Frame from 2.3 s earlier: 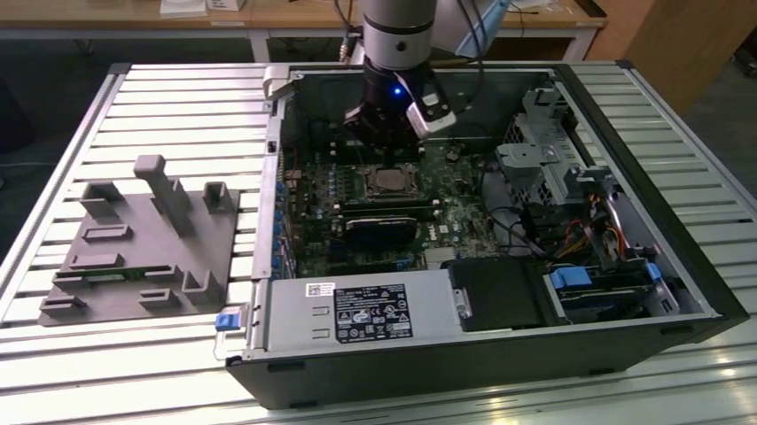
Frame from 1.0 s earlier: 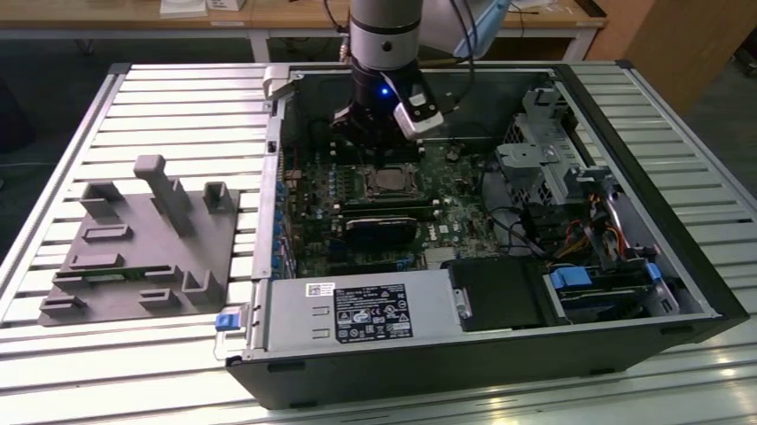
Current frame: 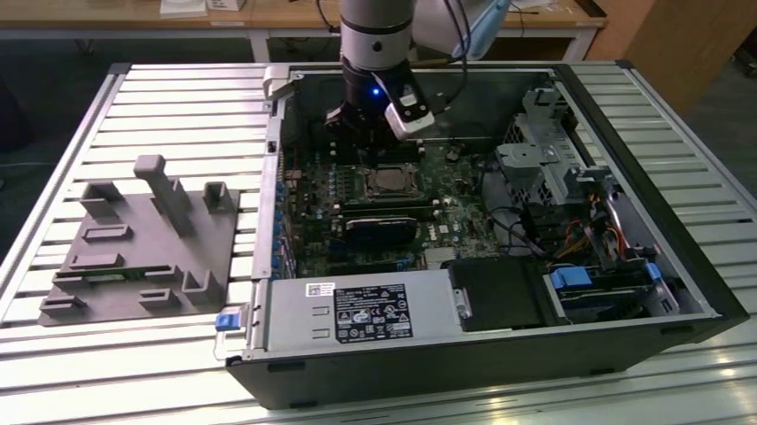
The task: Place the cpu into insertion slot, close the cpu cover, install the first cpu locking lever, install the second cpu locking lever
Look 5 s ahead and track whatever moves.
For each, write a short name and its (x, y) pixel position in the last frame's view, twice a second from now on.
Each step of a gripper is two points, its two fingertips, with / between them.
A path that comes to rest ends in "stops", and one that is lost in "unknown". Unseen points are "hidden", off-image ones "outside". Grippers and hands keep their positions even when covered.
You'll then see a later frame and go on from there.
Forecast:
gripper: (373, 172)/(372, 172) (370, 172)/(370, 172) (367, 172)/(367, 172) (364, 173)/(363, 173) (360, 173)/(360, 173) (357, 173)/(357, 173) (354, 173)/(354, 173) (353, 172)/(353, 172) (353, 169)/(353, 169) (353, 166)/(353, 166) (352, 163)/(352, 163)

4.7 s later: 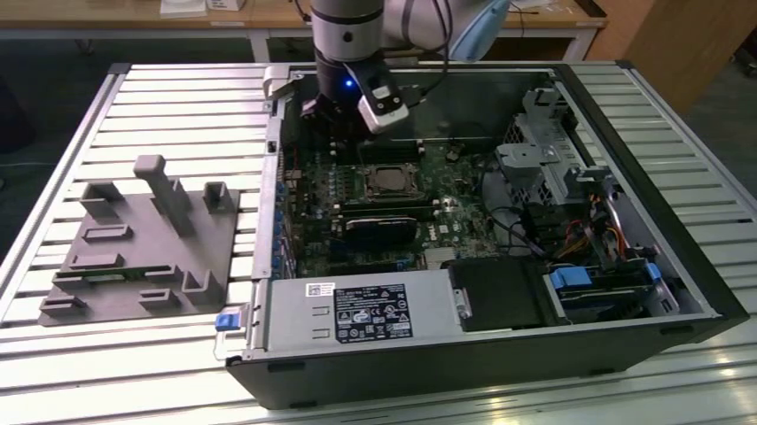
metal cpu locking lever: (358, 150) (358, 150) (358, 150) (358, 150) (358, 150) (359, 150) (360, 149) (360, 149) (361, 149) (368, 151) (376, 153)
gripper: (353, 165)/(353, 165) (351, 161)/(351, 161) (348, 157)/(348, 157) (347, 152)/(347, 152) (347, 148)/(346, 148) (347, 147)/(346, 147) (348, 147)/(348, 147) (352, 147)/(351, 147) (355, 146)/(355, 146) (359, 146)/(359, 146) (364, 146)/(363, 146)

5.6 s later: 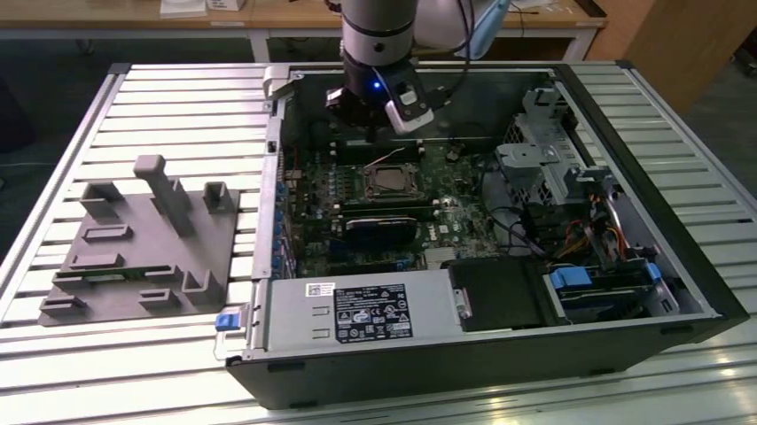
gripper: (370, 146)/(370, 146) (375, 146)/(374, 146) (377, 146)/(377, 146) (380, 146)/(380, 146) (381, 147)/(380, 147) (381, 147)/(381, 147) (383, 148)/(383, 148) (386, 149)/(386, 149) (387, 151)/(387, 151) stops

